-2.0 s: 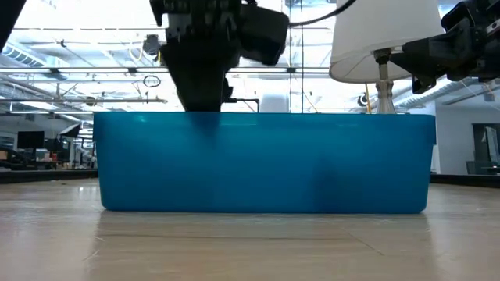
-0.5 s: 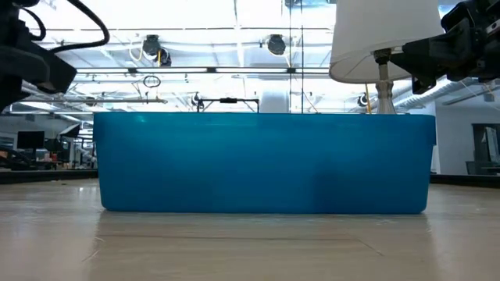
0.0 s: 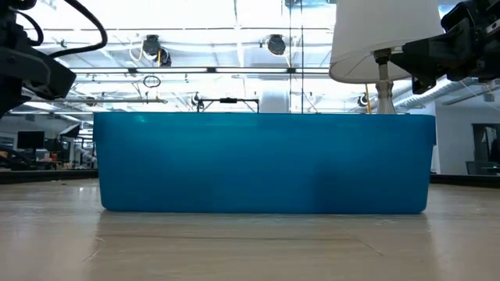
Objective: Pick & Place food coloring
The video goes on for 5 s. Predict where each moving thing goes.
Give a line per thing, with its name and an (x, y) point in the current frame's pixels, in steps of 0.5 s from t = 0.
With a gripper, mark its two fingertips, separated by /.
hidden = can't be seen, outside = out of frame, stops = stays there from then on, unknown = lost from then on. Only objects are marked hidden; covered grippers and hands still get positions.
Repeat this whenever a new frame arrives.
blue food coloring bottle: hidden hidden hidden hidden (193, 60) (239, 114) hidden hidden hidden hidden hidden
robot's left gripper: outside outside outside outside (157, 59)/(160, 53) (248, 114)/(249, 110) (243, 173)/(244, 173) (241, 174)/(246, 171) (186, 89)/(189, 82) outside outside

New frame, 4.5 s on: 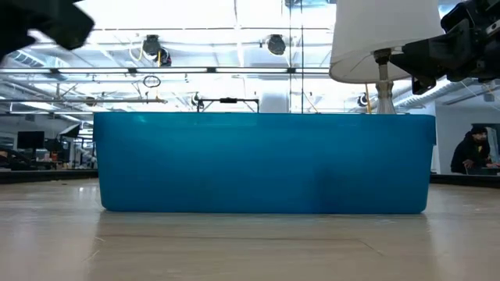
purple food coloring bottle: hidden hidden hidden hidden hidden hidden hidden (104, 80) (145, 116) hidden hidden
robot's left gripper: outside outside outside outside outside outside outside (107, 79)/(107, 76) (146, 111)/(145, 109) (148, 134)/(147, 132) (144, 164)/(142, 163)

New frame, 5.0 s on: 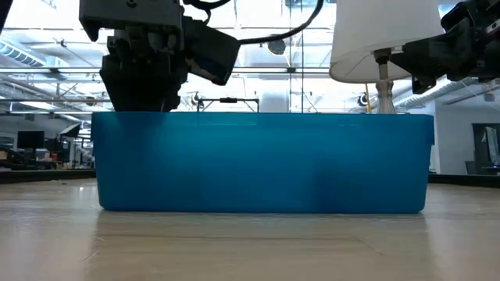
robot's left gripper: (144, 164)/(142, 163) (145, 164)/(141, 158) (175, 34)/(169, 8) outside outside (143, 36)/(136, 22) (132, 51)/(125, 39) (137, 74)/(132, 61) (135, 93)/(132, 83) stops
robot's right gripper: (397, 55)/(389, 62) (397, 55)/(389, 62) (397, 55)/(389, 62) (397, 55)/(389, 62) (397, 55)/(389, 62) (397, 55)/(389, 62) (397, 54)/(389, 62) (397, 48)/(389, 57) (400, 16)/(392, 27) (392, 21)/(387, 31) (294, 56)/(295, 60)

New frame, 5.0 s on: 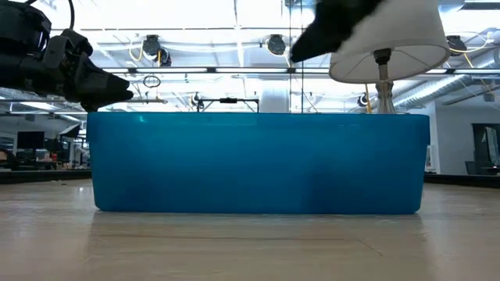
robot's right gripper: (294, 56)/(295, 60) (263, 104)/(273, 105) (263, 140)/(273, 138) (270, 145)/(280, 143) (269, 146)/(279, 144) (269, 148)/(278, 147) (271, 159)/(277, 158) (265, 154)/(274, 154) (259, 153)/(268, 153) (258, 151)/(264, 152) (254, 134)/(259, 135)

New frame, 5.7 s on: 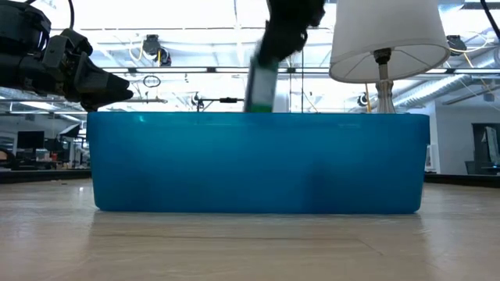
green food coloring bottle: (262, 79) (286, 125) hidden (287, 148) stops
robot's right gripper: (261, 62)/(261, 69) (287, 112)/(288, 113) (288, 136)/(289, 137) (284, 130)/(286, 132) (263, 59)/(271, 66) (265, 100)/(272, 101) (261, 142)/(267, 140) (261, 142)/(268, 141) (260, 123)/(268, 123) (265, 137)/(273, 137) (262, 152)/(270, 153)

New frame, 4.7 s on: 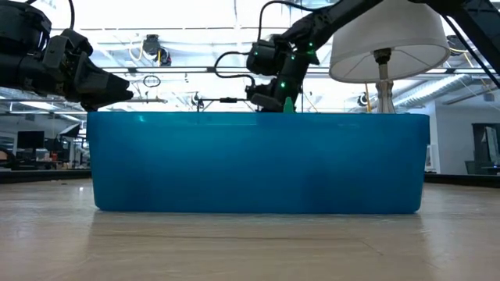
black food coloring bottle: hidden hidden hidden (259, 74) (271, 50) (290, 74) (299, 108) (303, 121) (306, 134) (308, 139) (308, 139)
robot's right gripper: (264, 145)/(272, 146) (263, 156)/(271, 156) (259, 153)/(264, 154) (264, 126)/(268, 128) (266, 15)/(265, 28) (288, 70)/(284, 78) (300, 103)/(295, 110) (306, 126)/(301, 131) (281, 54)/(277, 77) (232, 18)/(238, 31) (250, 112)/(253, 112)

